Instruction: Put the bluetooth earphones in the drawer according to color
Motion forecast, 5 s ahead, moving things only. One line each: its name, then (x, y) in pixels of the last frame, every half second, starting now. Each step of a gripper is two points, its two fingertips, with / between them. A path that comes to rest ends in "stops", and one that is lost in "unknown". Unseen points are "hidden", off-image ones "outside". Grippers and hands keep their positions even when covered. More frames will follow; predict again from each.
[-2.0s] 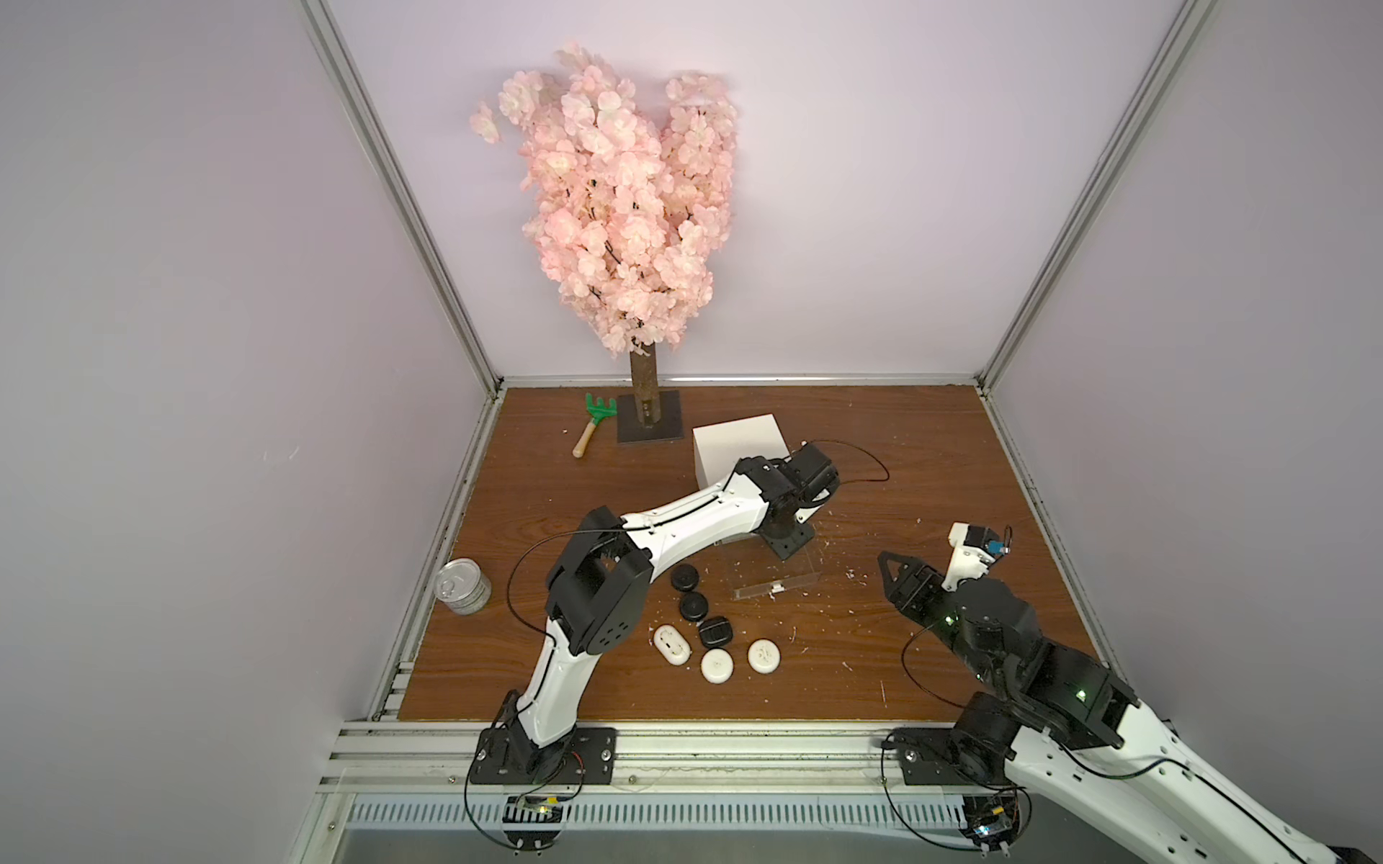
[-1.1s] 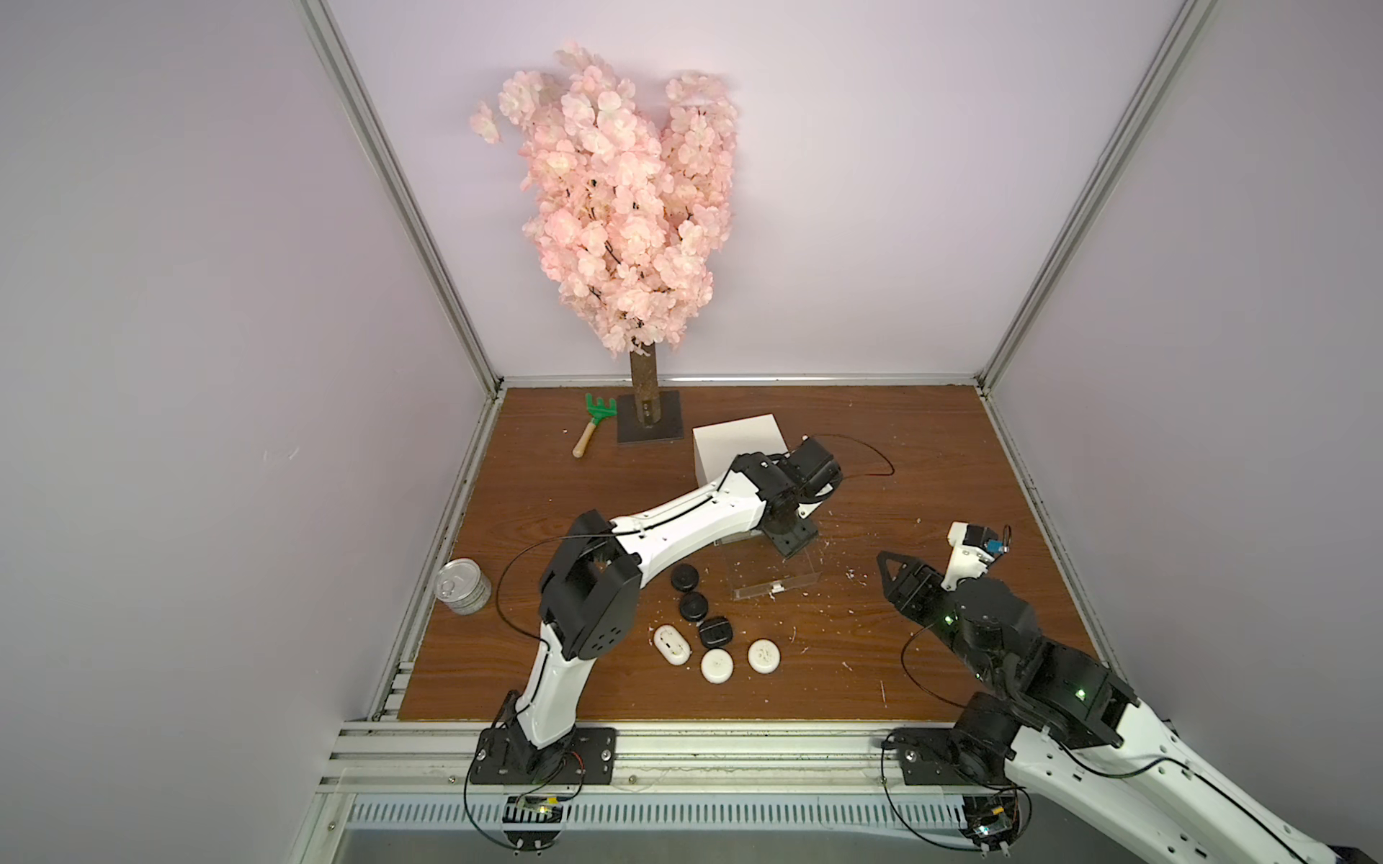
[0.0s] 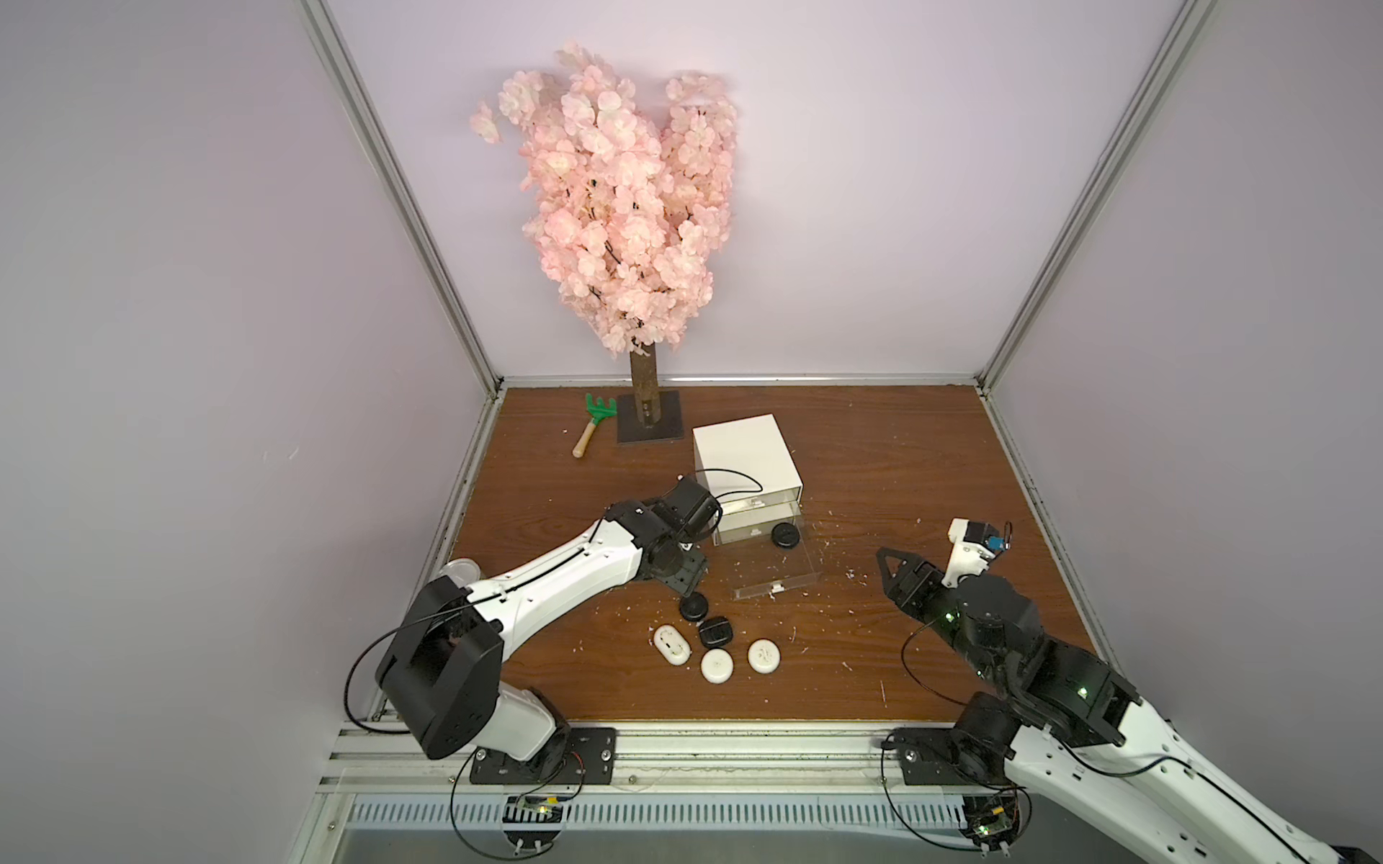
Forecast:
robot's left gripper: (655, 555)/(689, 574) (667, 563)/(702, 577) (666, 571)/(700, 584) (669, 572)/(701, 583) (674, 574)/(699, 583) (665, 547)/(692, 557) (693, 506)/(718, 524) (745, 524)/(765, 548) (747, 537)/(764, 561) (744, 527)/(760, 552) (741, 525)/(757, 550)

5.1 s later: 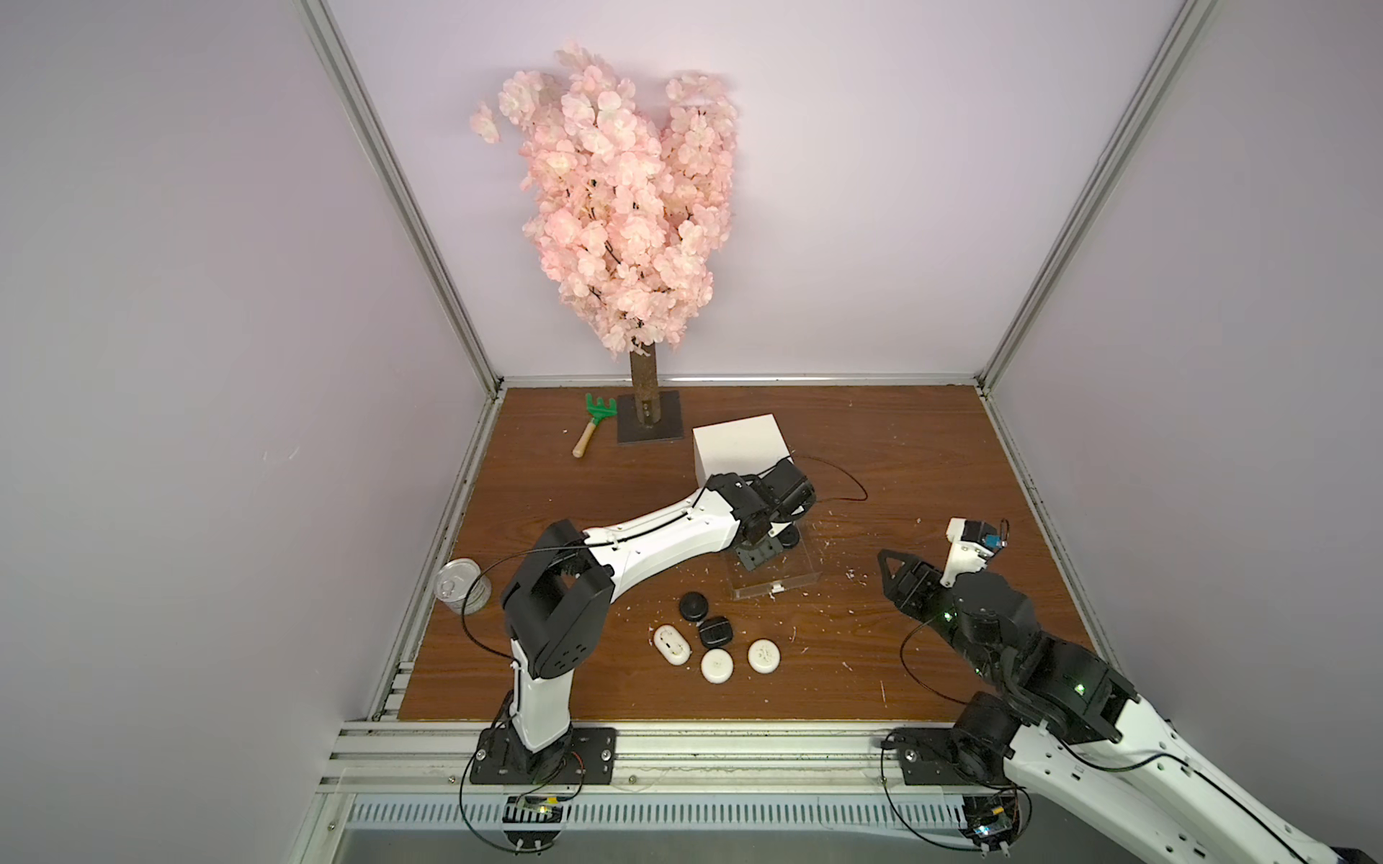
robot's left gripper: (741, 525)/(757, 551) (738, 524)/(755, 552) (737, 524)/(755, 552) (729, 504)/(755, 535) (658, 552)/(696, 579) (656, 581)/(695, 600) (666, 591)/(704, 607) (673, 592)/(709, 608) stops

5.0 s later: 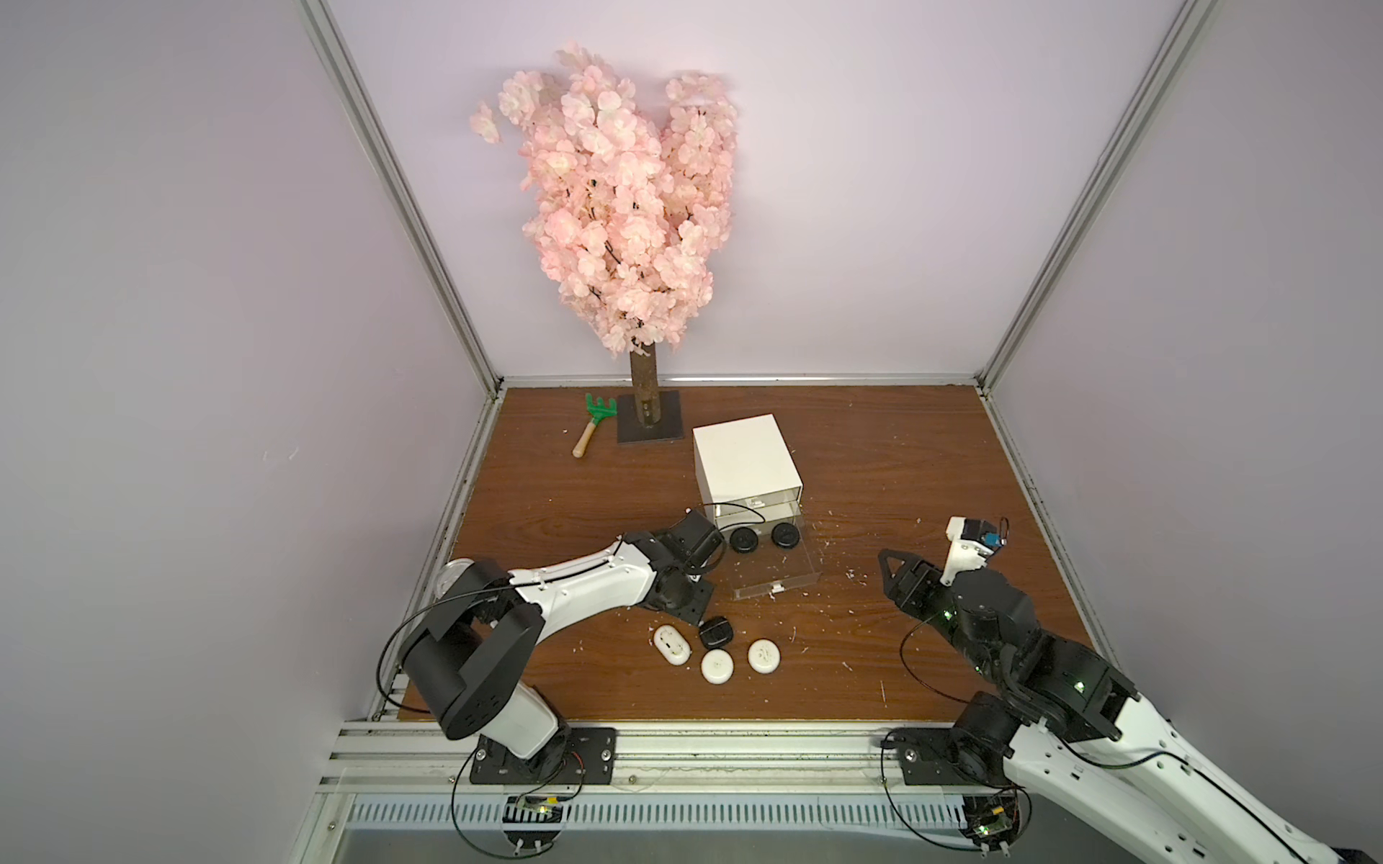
robot's left gripper: (676, 598)/(700, 608) (680, 547)/(704, 559) (760, 540)/(779, 564) (782, 542)/(797, 567) (781, 543)/(795, 568) (779, 545)/(792, 570) (778, 541)/(794, 571) (779, 536)/(796, 568) (745, 482)/(778, 518) (665, 557)/(706, 580) (674, 597)/(712, 613)

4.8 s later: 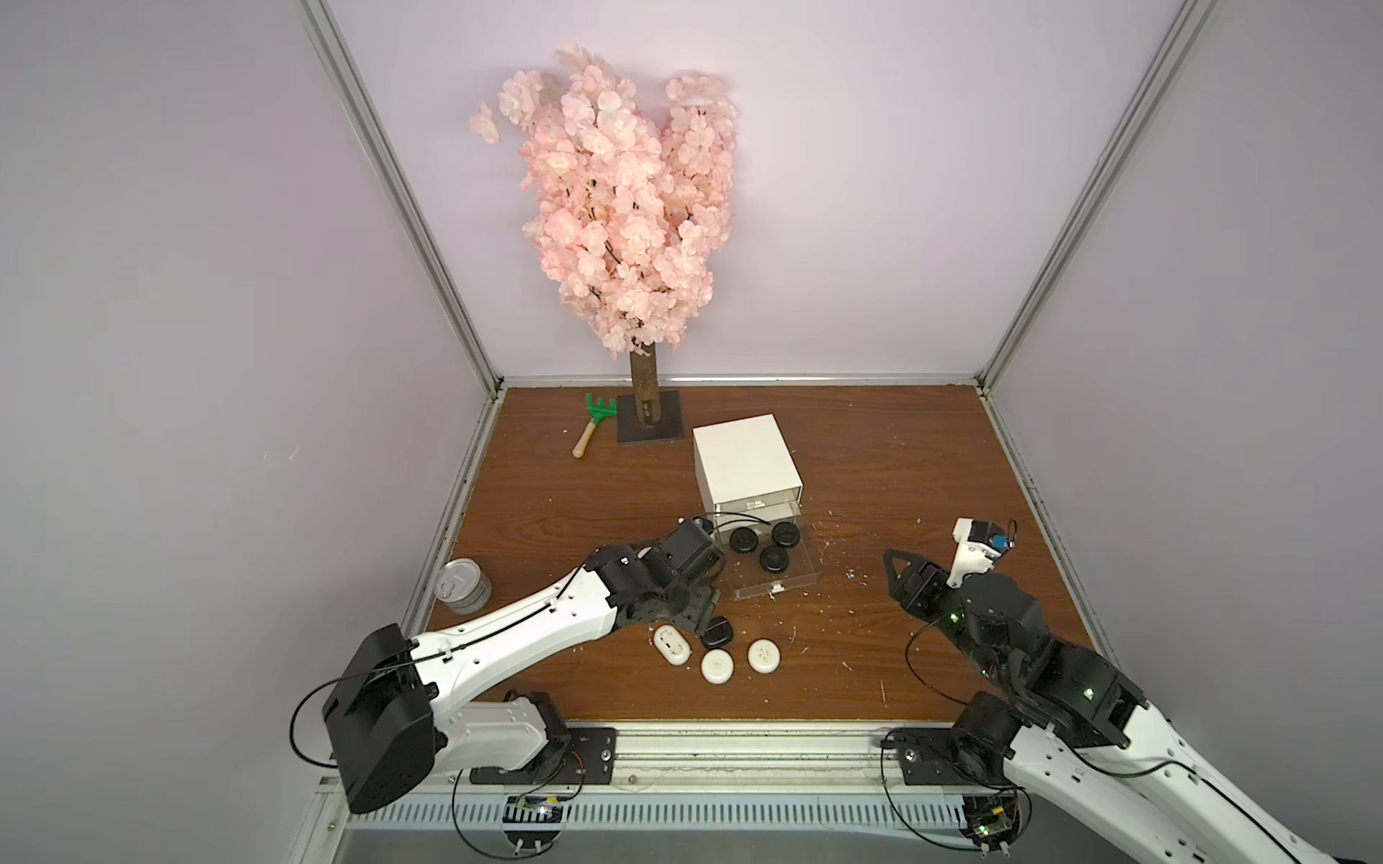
robot's left gripper: (667, 587)/(707, 605) (684, 613)/(720, 629) (693, 620)/(729, 636) (695, 622)/(731, 639) (700, 626)/(733, 642) (699, 623)/(726, 636) (686, 617)/(709, 628) (691, 580)/(714, 593) (748, 543)/(765, 564) (753, 555)/(766, 576) (752, 555)/(764, 576)

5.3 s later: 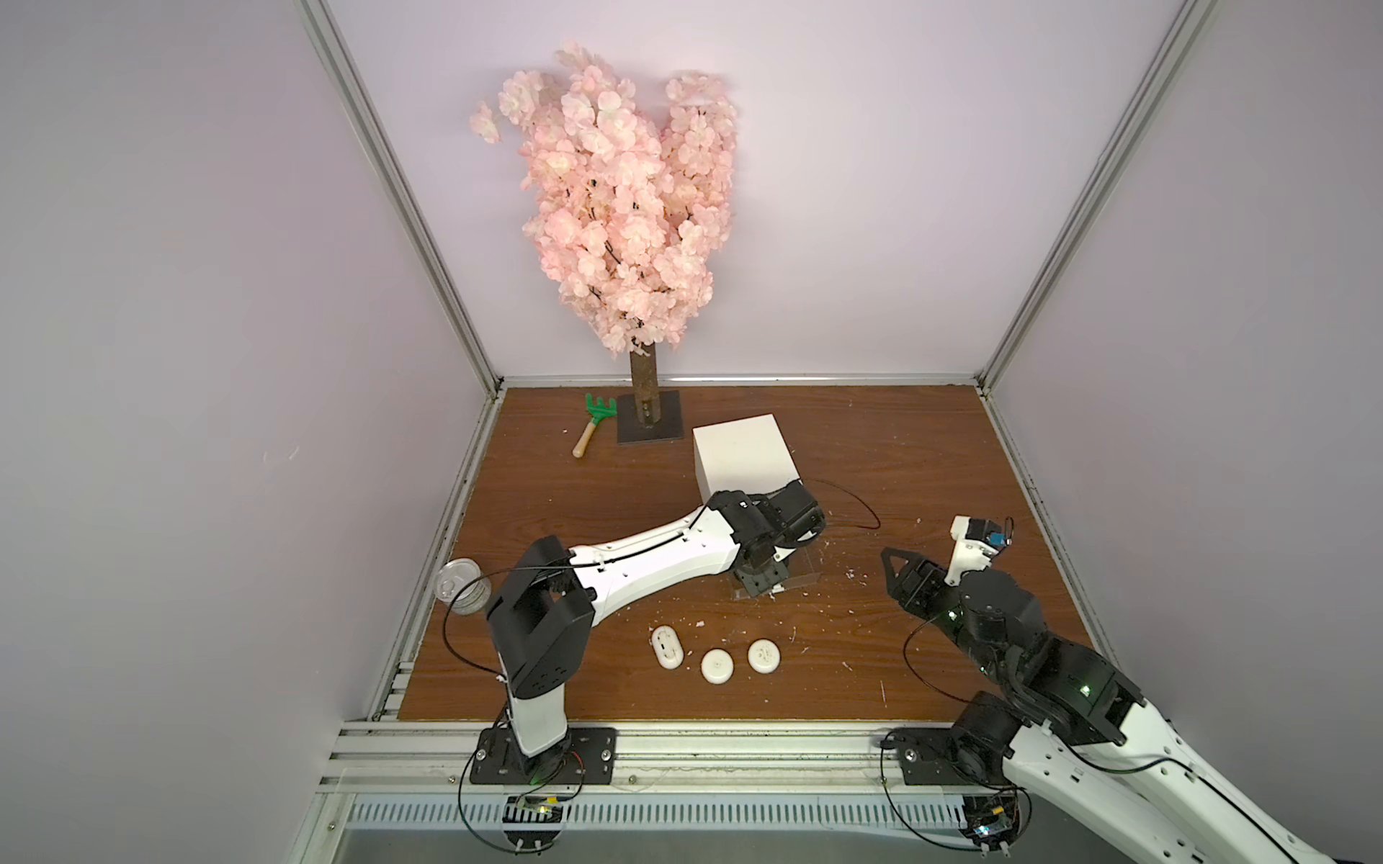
robot's left gripper: (749, 552)/(761, 574) (745, 554)/(758, 577) (742, 551)/(758, 578) (749, 519)/(770, 551) (671, 430)/(715, 449) (674, 439)/(713, 445) (683, 452)/(719, 457) (685, 460)/(720, 465) (688, 464)/(721, 469) (694, 465)/(723, 470) (700, 465)/(727, 468)
robot's right gripper: (882, 551)/(908, 563) (882, 550)/(909, 562) (883, 550)/(909, 562) (884, 549)/(911, 562) (867, 561)/(868, 561) (833, 587)/(833, 587) (812, 603)/(813, 603) (799, 605)/(800, 606) (792, 613)/(793, 613) (797, 604)/(798, 604) (794, 596)/(795, 597)

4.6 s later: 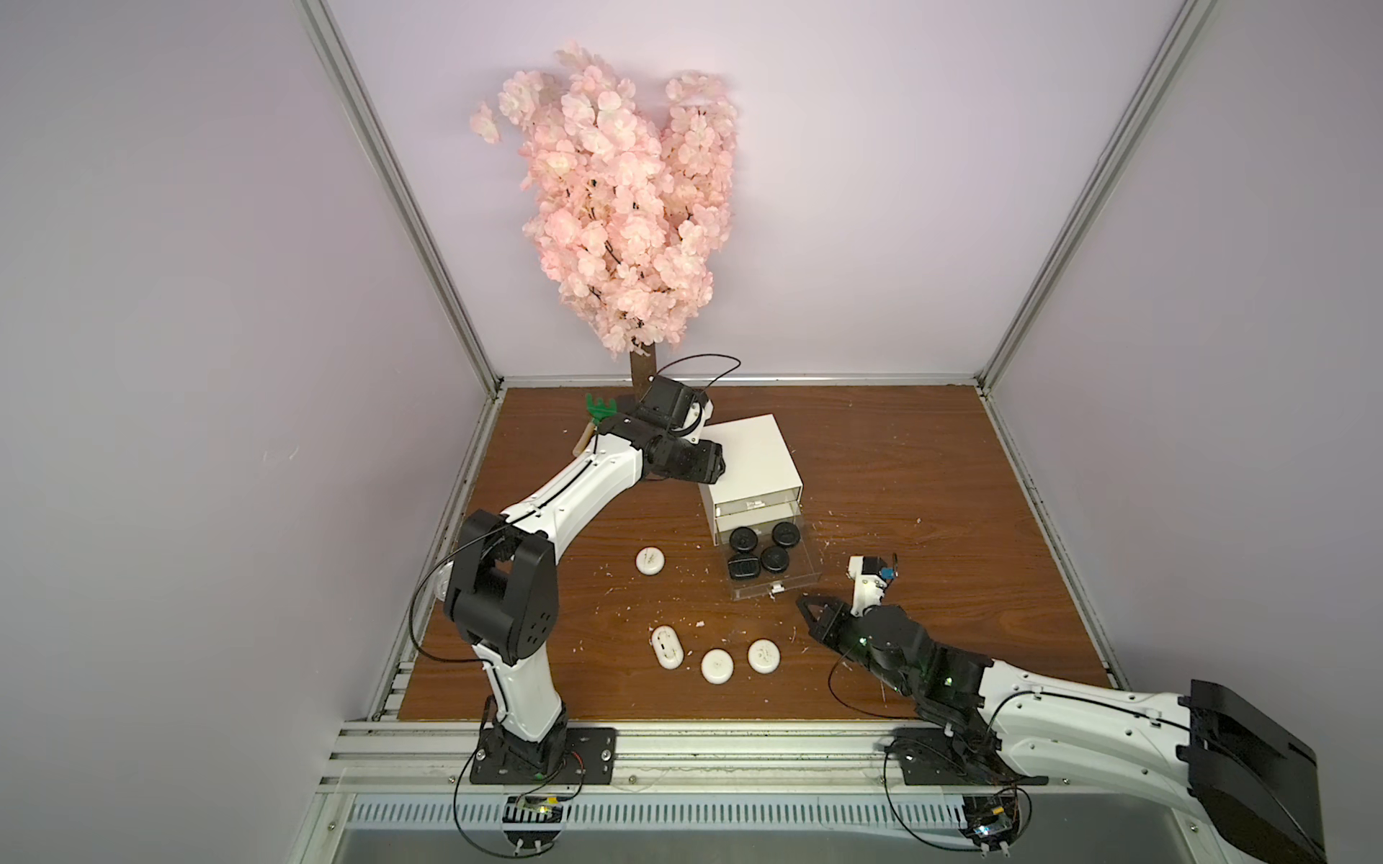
round black earphone case: (784, 536) (784, 536) (784, 536) (784, 536) (781, 524) (776, 508) hidden hidden hidden hidden hidden
round black earphone case: (743, 540) (743, 540) (743, 540) (743, 540) (740, 528) (735, 512) hidden hidden hidden hidden hidden
round black earphone case: (774, 559) (774, 559) (774, 559) (774, 559) (770, 547) (764, 528) (758, 513) (757, 505) hidden hidden hidden
oblong black earphone case: (743, 566) (743, 566) (743, 566) (743, 566) (740, 554) (734, 534) (730, 517) (729, 507) hidden hidden hidden
clear plastic drawer: (767, 557) (767, 557) (767, 557) (767, 557) (763, 544) (758, 524) (754, 509) (752, 502) stops
robot's right gripper: (797, 601)/(798, 602) (793, 596)/(793, 597) (791, 594)/(792, 595) (790, 591)/(791, 591) (789, 572)/(789, 572) (767, 551)/(768, 551) (764, 533)/(764, 534) (761, 520)/(761, 520) (760, 514)/(761, 514) (761, 514)/(761, 514) (767, 525)/(770, 531)

